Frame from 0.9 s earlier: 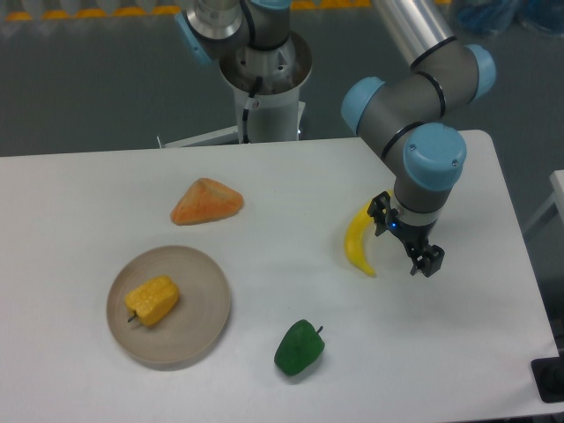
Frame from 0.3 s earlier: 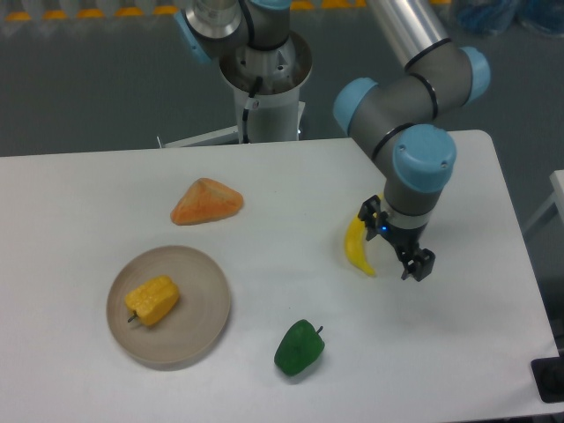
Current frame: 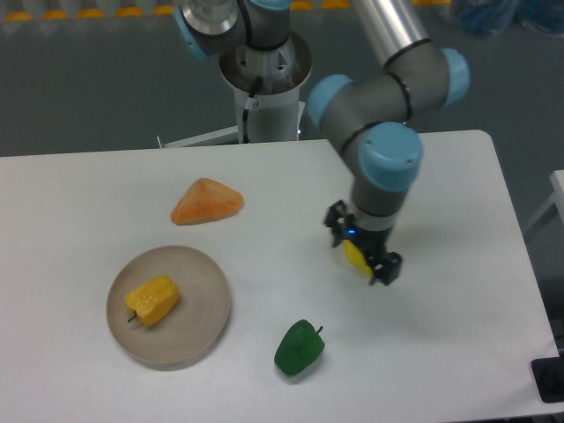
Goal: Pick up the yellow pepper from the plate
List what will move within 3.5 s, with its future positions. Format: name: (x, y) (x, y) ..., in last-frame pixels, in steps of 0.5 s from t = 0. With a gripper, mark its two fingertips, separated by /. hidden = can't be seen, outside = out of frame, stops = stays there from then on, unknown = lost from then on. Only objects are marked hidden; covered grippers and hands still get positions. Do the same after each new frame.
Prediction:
yellow bell pepper: (152, 300) (152, 300) (152, 300) (151, 302) (149, 304) (176, 304) (257, 285) (356, 256)
gripper: (377, 279)/(343, 244) (251, 290)/(214, 259) (188, 305)/(151, 277) (175, 307)/(139, 280) (156, 294)/(156, 294) (182, 305)/(182, 305) (270, 271)/(270, 271) (371, 253)/(371, 253)

